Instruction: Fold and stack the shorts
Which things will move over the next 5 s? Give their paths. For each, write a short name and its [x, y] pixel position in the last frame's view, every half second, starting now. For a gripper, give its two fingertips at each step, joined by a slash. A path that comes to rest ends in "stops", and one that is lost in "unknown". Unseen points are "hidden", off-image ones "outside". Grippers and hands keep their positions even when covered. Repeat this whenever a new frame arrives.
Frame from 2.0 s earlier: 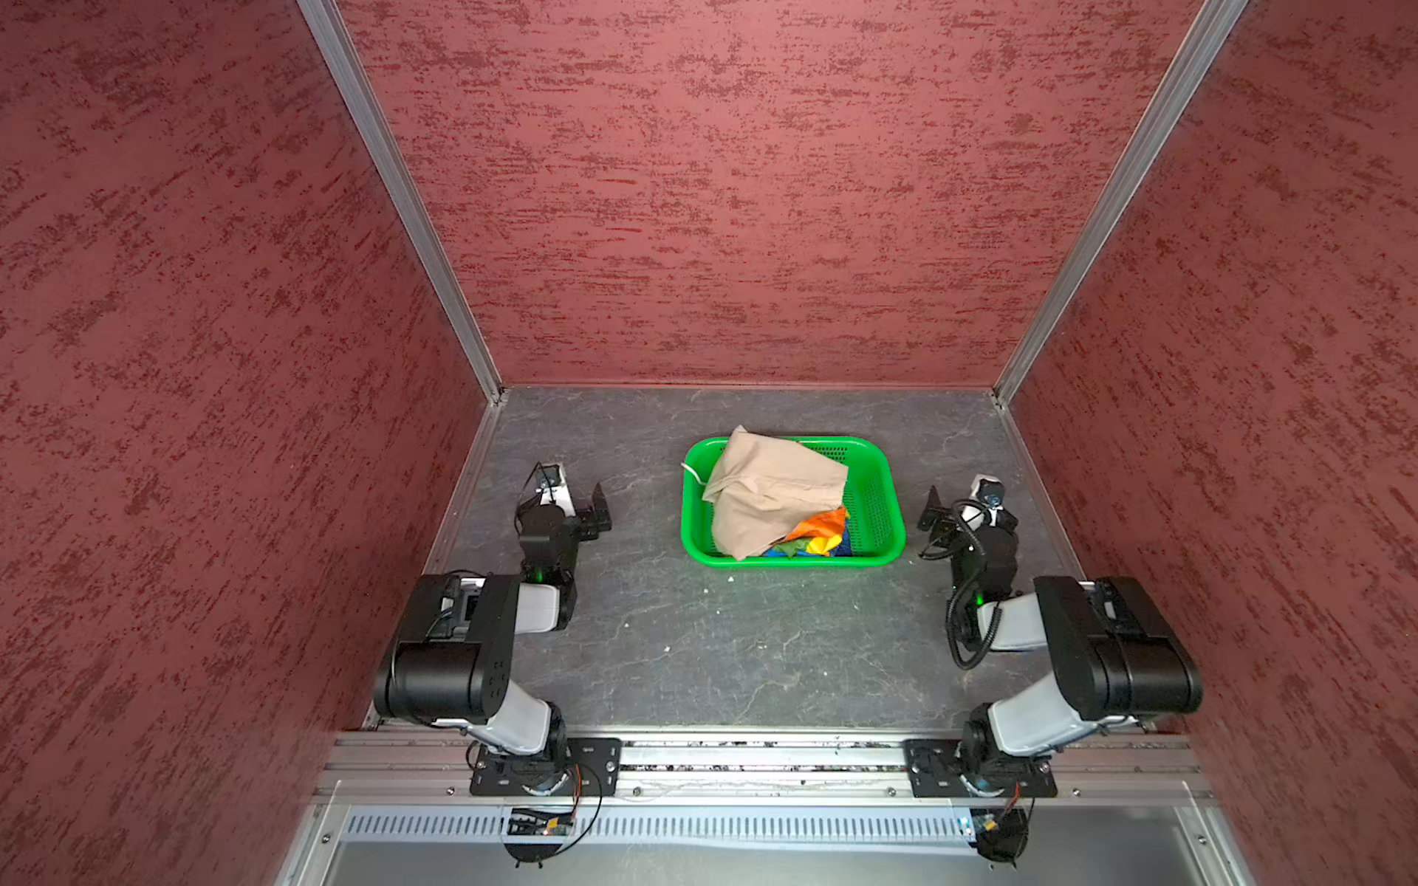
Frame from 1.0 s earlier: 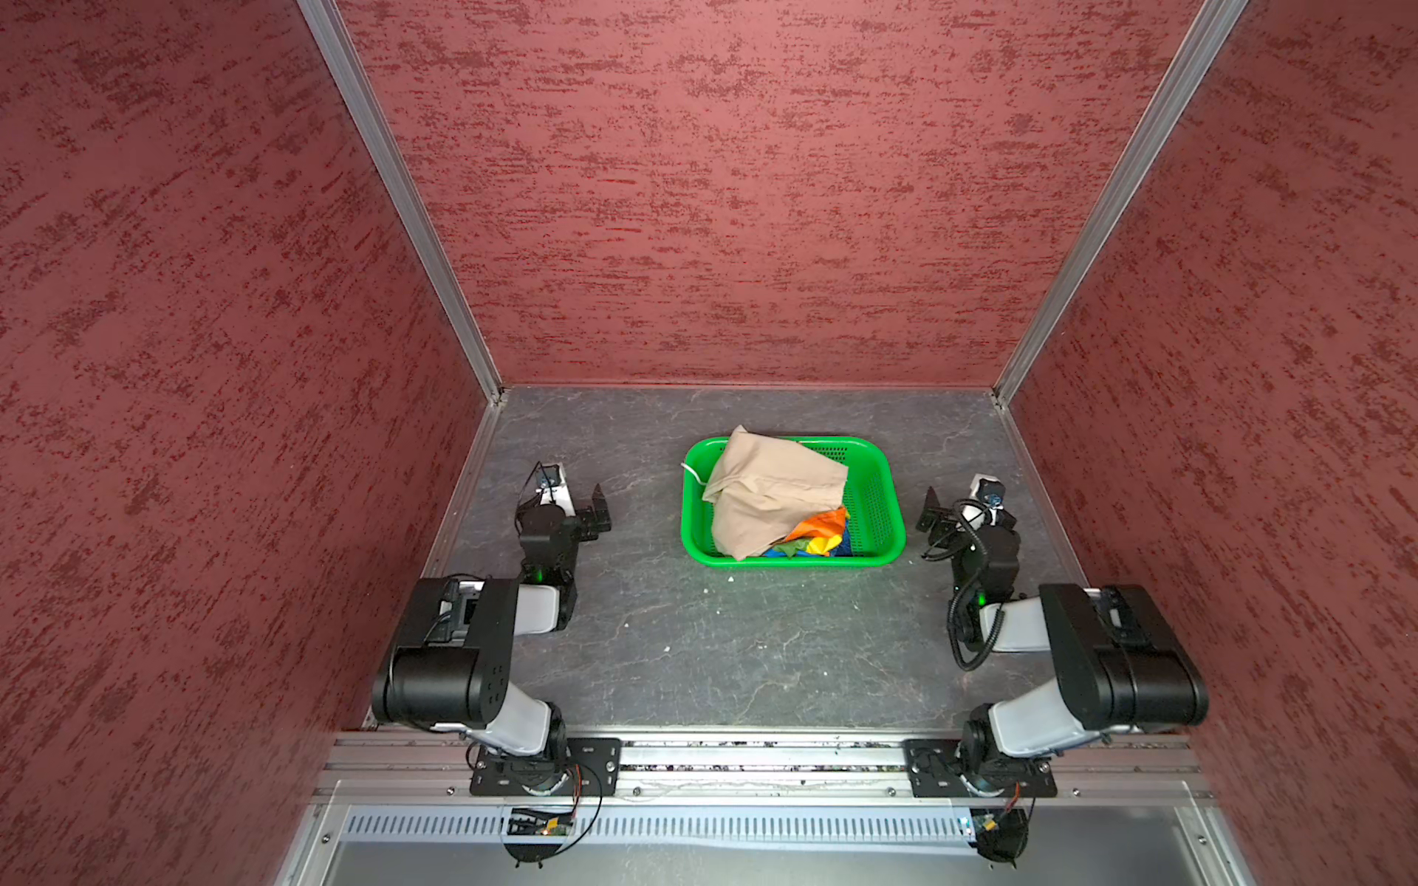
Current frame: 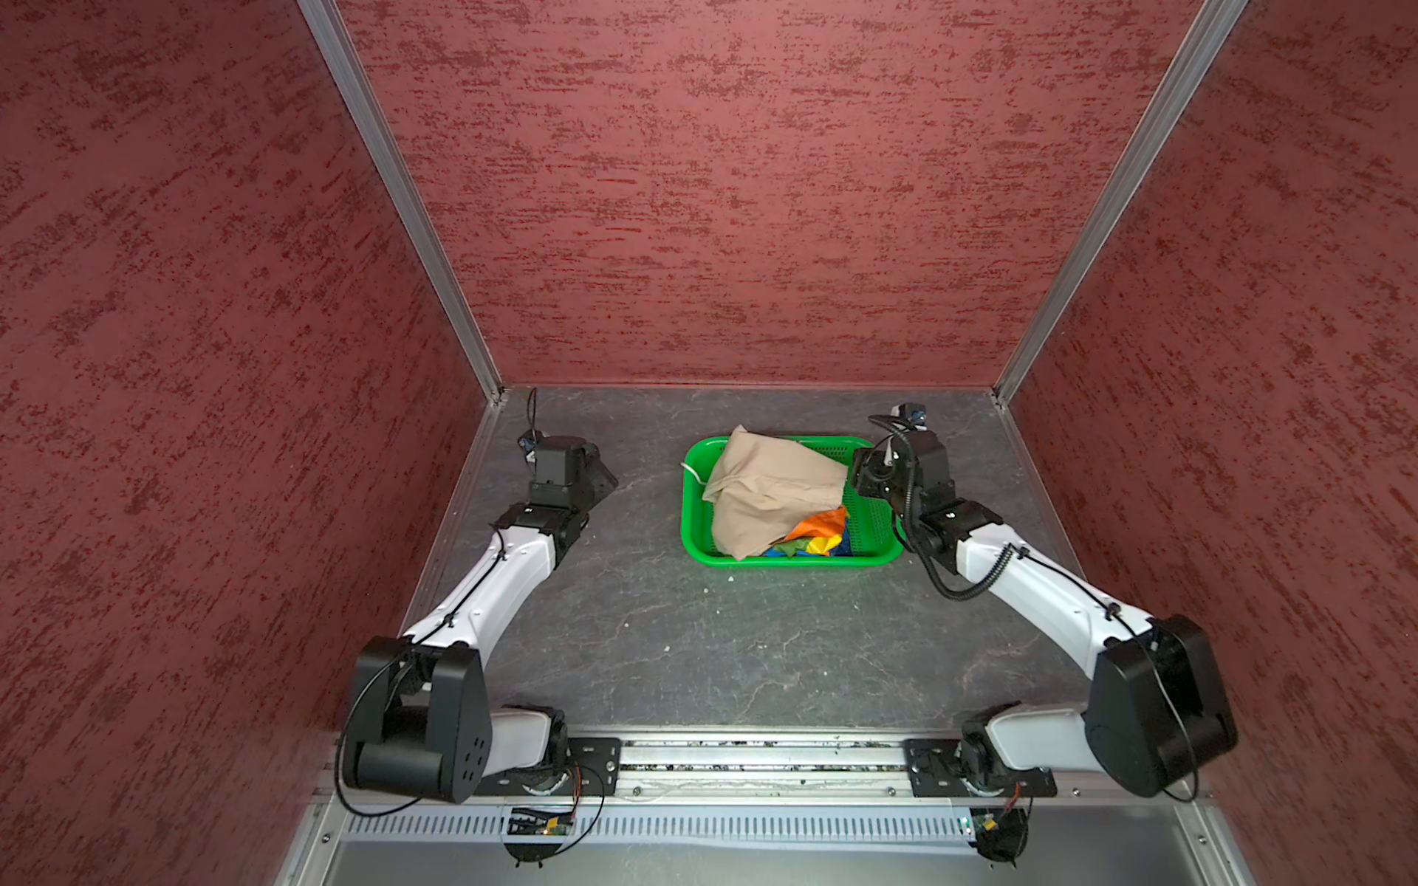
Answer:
beige shorts: [767, 490] [768, 494] [795, 456] [820, 409] [826, 409] [832, 429] [839, 448] [840, 456] [859, 418] [895, 342] [847, 356]
green plastic basket: [791, 503] [803, 504] [831, 492] [855, 478] [861, 476] [862, 476] [864, 476] [866, 476] [875, 474] [892, 470] [893, 469]
multicoloured shorts: [806, 525] [817, 525] [849, 498] [878, 468] [882, 469] [883, 480] [884, 491] [885, 492] [898, 484] [920, 470] [919, 466]
robot's left gripper: [579, 487]/[603, 467] [652, 513]/[675, 496] [702, 515]/[720, 504] [737, 508]/[755, 498] [737, 508]/[756, 497] [738, 511]/[758, 500] [742, 511]/[763, 499] [745, 515]/[768, 502] [765, 512]/[789, 500] [811, 511]/[838, 500] [682, 451]/[708, 426]
robot's right gripper: [855, 453]/[890, 457] [801, 463]/[832, 468] [807, 431]/[808, 431] [891, 266]/[892, 266] [891, 380]/[892, 380] [902, 441]/[934, 449] [843, 349]/[903, 349] [808, 419]/[846, 406] [841, 339]/[842, 339] [947, 184]/[949, 184] [905, 176]/[906, 176]

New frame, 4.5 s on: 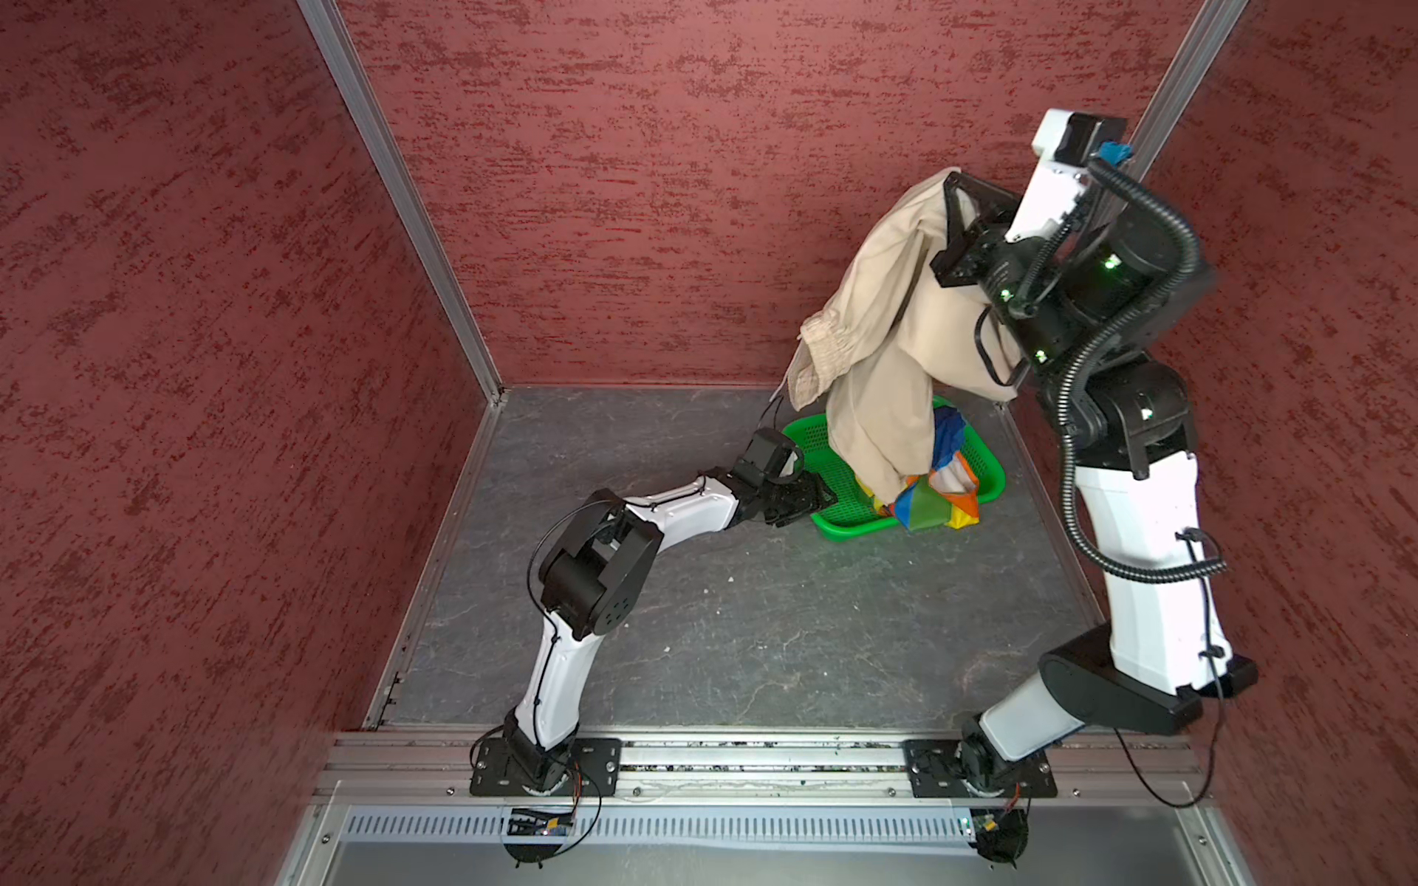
beige shorts: [897, 337] [843, 358] [789, 379] [789, 377] [824, 408] [808, 378] [826, 392] [840, 401] [815, 392] [713, 408] [696, 368]
robot's left gripper: [810, 510]/[836, 498] [675, 448]/[703, 422] [672, 434]/[708, 424] [702, 413]/[737, 398] [730, 395]/[751, 380] [731, 407]/[751, 389] [744, 357]/[758, 342] [746, 389]/[759, 372] [760, 349]/[760, 349] [602, 282]/[602, 282] [602, 272]/[602, 271]
robot's right gripper: [950, 179]/[952, 179] [901, 177]/[902, 177] [802, 227]/[803, 227] [806, 223]/[806, 223] [825, 220]/[826, 220] [825, 223]/[825, 223] [848, 230]/[849, 230] [861, 220]/[861, 220] [850, 220]/[851, 220] [793, 283]/[795, 283] [778, 290]/[779, 290]

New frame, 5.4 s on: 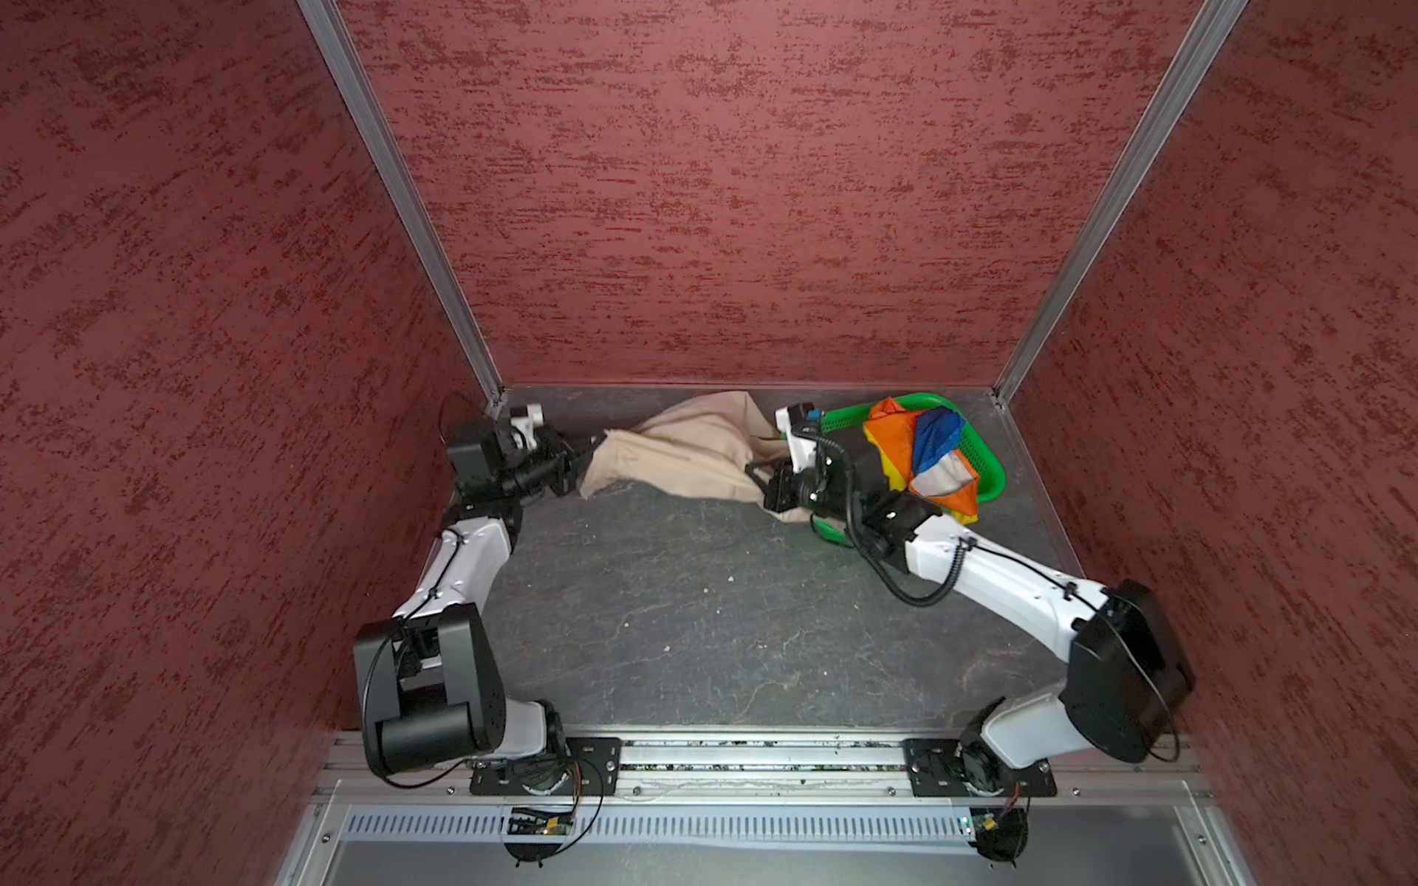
beige shorts: [694, 454] [671, 518] [676, 554] stops
green plastic basket: [893, 467] [893, 467] [893, 467] [893, 467] [911, 450] [913, 425] stops
multicoloured shorts: [915, 463] [915, 463] [915, 463] [915, 461] [924, 441] [922, 415] stops
robot's left gripper: [603, 436]/[603, 436] [571, 524]/[571, 523] [537, 560]/[544, 514] [523, 526]/[531, 479] [546, 489]/[558, 461] [547, 497]/[575, 453] [524, 521]/[554, 476] [494, 530]/[517, 484] [500, 527]/[519, 487] [515, 486]/[537, 461] [516, 502]/[549, 476]
robot's right gripper: [749, 468]/[750, 467] [702, 579]/[706, 578] [733, 524]/[767, 519] [776, 486]/[813, 483] [819, 454]/[826, 454] [814, 424]/[843, 423] [730, 443]/[775, 431] [608, 574]/[642, 541] [659, 622]/[663, 617] [676, 629]/[677, 628] [697, 614]/[698, 613]

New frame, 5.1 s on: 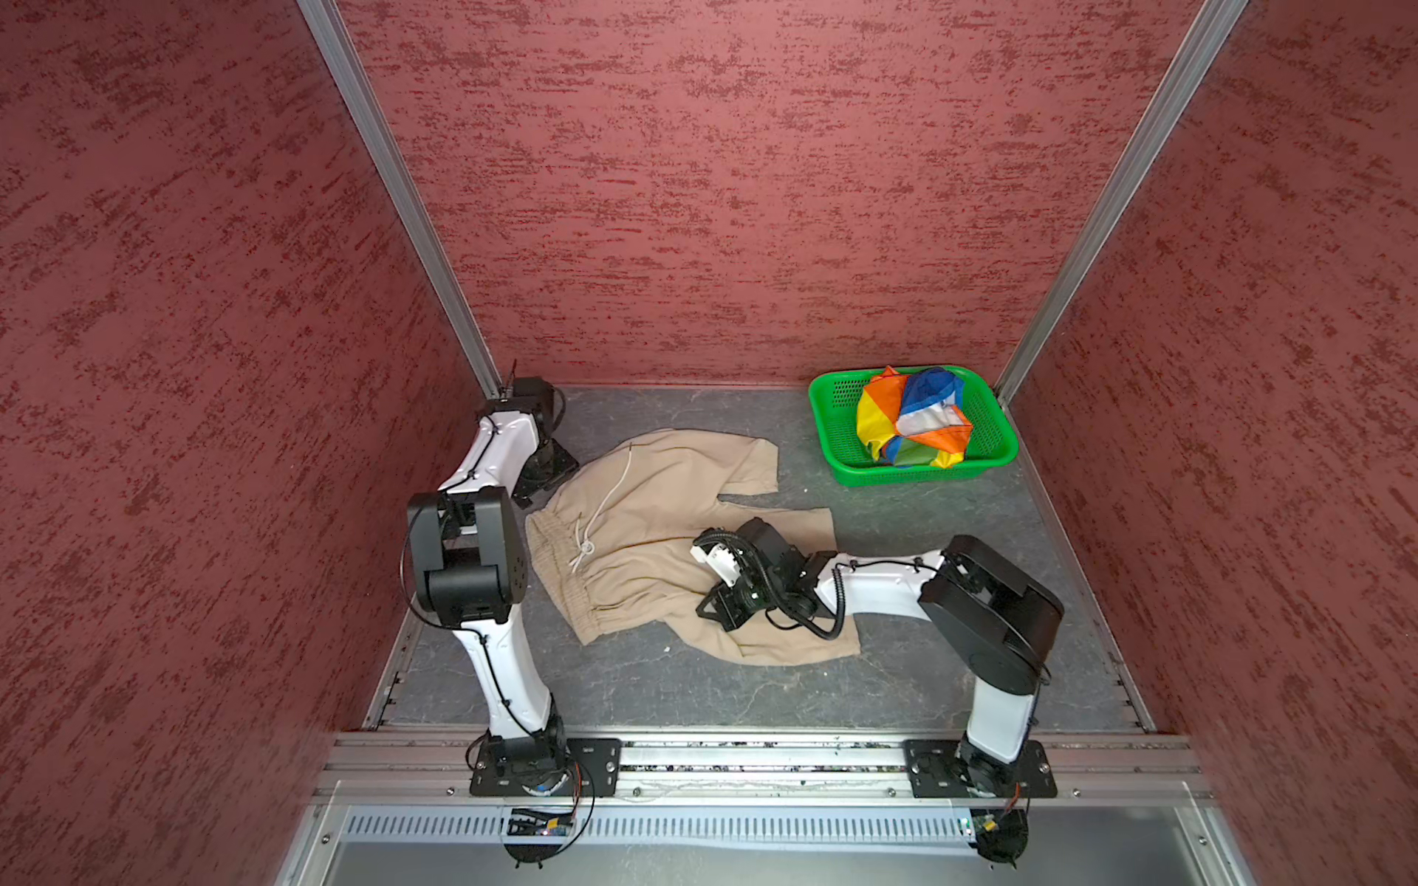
beige shorts: [678, 547] [687, 546] [697, 540] [710, 529] [713, 530] [714, 530] [715, 524] [721, 542] stops
robot's left gripper: [529, 503]/[562, 481] [544, 541]/[575, 519] [570, 523]/[572, 522] [596, 423]/[597, 422] [596, 424]/[597, 423] [598, 432]/[600, 431] [588, 434]/[589, 433] [574, 466]/[576, 465] [565, 495]/[566, 494] [568, 497]/[574, 489] [553, 499]/[576, 468]
robot's right gripper: [697, 613]/[699, 612] [711, 606]/[713, 604] [725, 615]/[729, 613] [752, 482]/[794, 473] [759, 443]/[793, 443] [731, 441]/[760, 443] [744, 418]/[744, 418] [787, 502]/[788, 502] [779, 593]/[799, 595] [791, 435]/[797, 434] [778, 463]/[804, 461]

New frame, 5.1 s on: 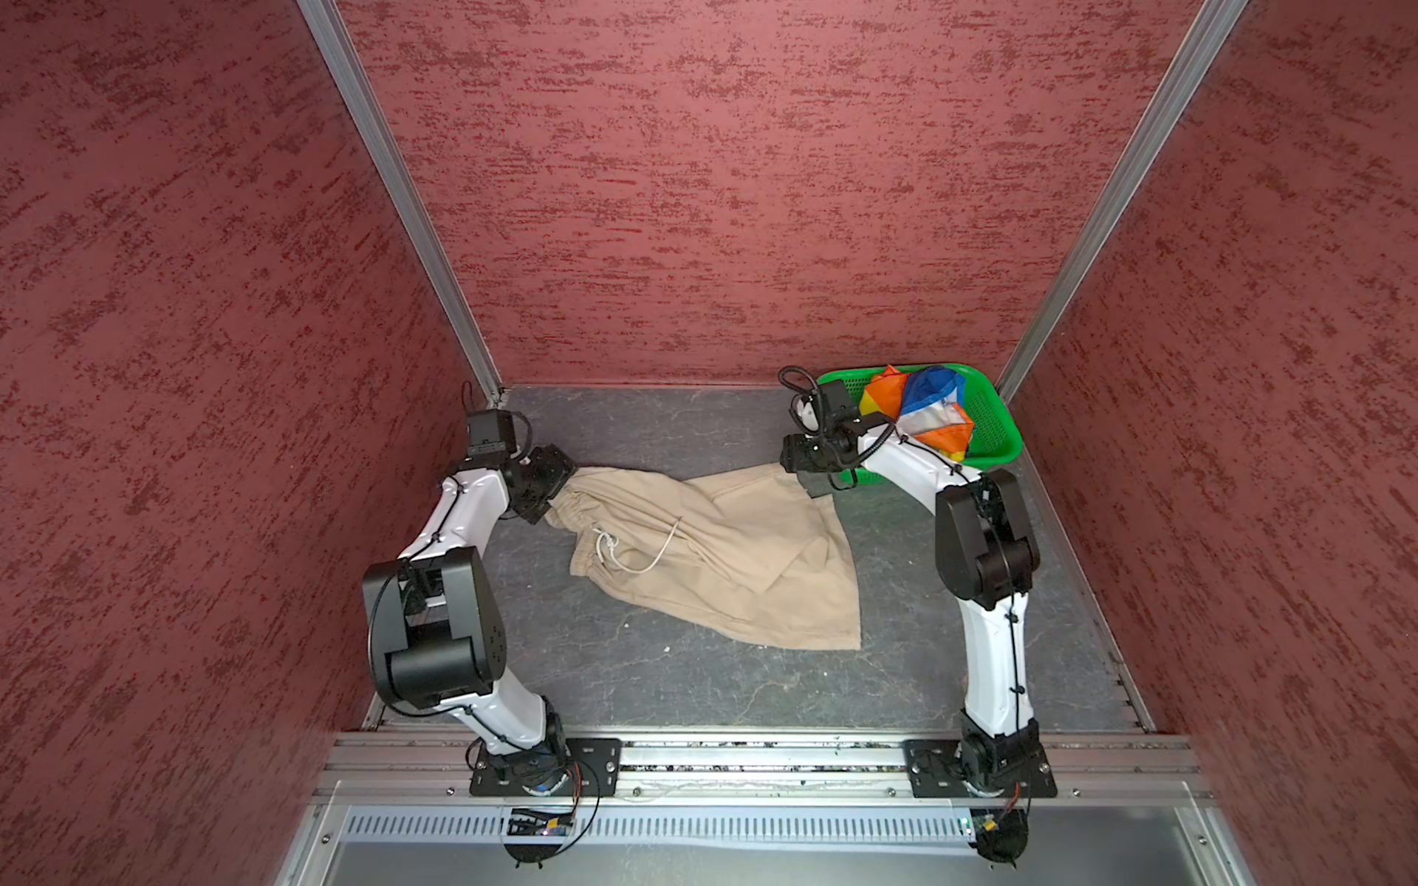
beige shorts: [718, 552] [718, 552] [715, 538] [706, 487] [773, 434] [826, 410] [746, 493] [702, 507] [687, 511] stops
robot's left gripper: [552, 500]/[577, 467] [536, 526]/[566, 491] [558, 507]/[558, 507] [553, 430]/[554, 429] [571, 334]/[572, 332] [642, 340]/[643, 339] [586, 451]/[588, 449] [552, 474]/[553, 473] [512, 454]/[537, 411] [544, 505]/[555, 488] [553, 574]/[574, 550]
robot's right gripper: [784, 459]/[813, 458] [778, 464]/[802, 465] [778, 465]/[778, 465] [832, 356]/[833, 356] [961, 294]/[962, 294] [1136, 185]/[1137, 185] [836, 349]/[837, 349] [778, 377]/[778, 378] [774, 372]/[793, 376] [733, 518]/[766, 498] [762, 614]/[797, 587]

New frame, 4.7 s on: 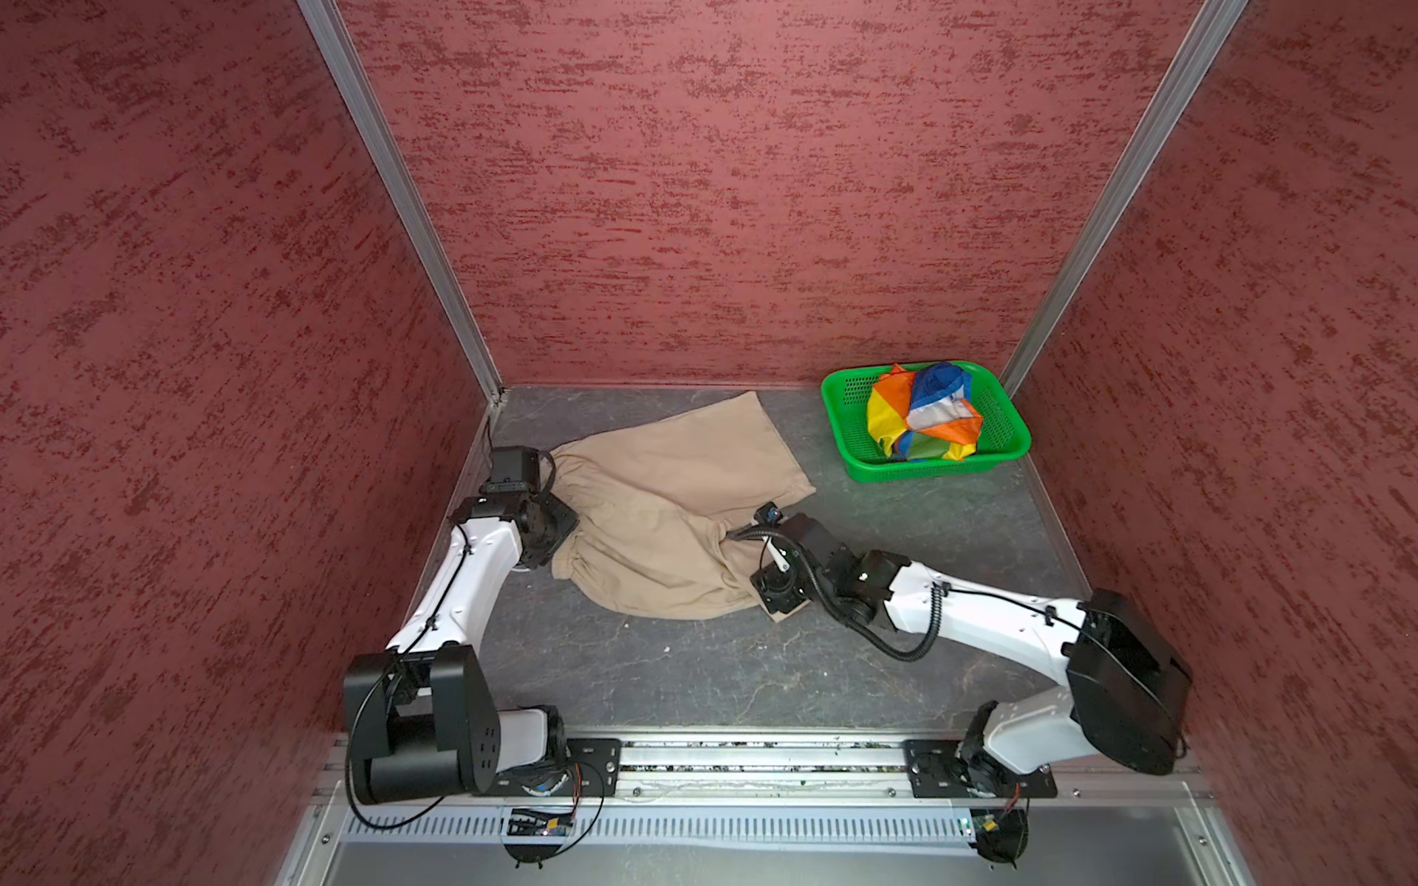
beige shorts: [680, 512] [680, 512] [678, 512] [696, 519] [700, 523] [687, 528] [688, 556] [689, 563] [689, 563] [698, 558] [716, 549]
robot's left gripper: [553, 543]/[568, 524] [555, 579]/[576, 556] [558, 579]/[572, 562] [563, 571]/[564, 569] [558, 572]/[560, 570] [551, 578]/[553, 576] [549, 605]/[556, 597] [521, 555]/[548, 519] [582, 517]/[595, 503] [599, 534]/[609, 525] [625, 505]/[636, 494]
robot's right gripper: [753, 581]/[787, 557] [762, 623]/[796, 599] [771, 595]/[772, 595] [811, 480]/[820, 481] [786, 527]/[820, 524] [782, 636]/[814, 629] [781, 700]/[812, 694] [825, 535]/[844, 538] [772, 488]/[772, 488] [793, 472]/[793, 472] [813, 466]/[814, 466]

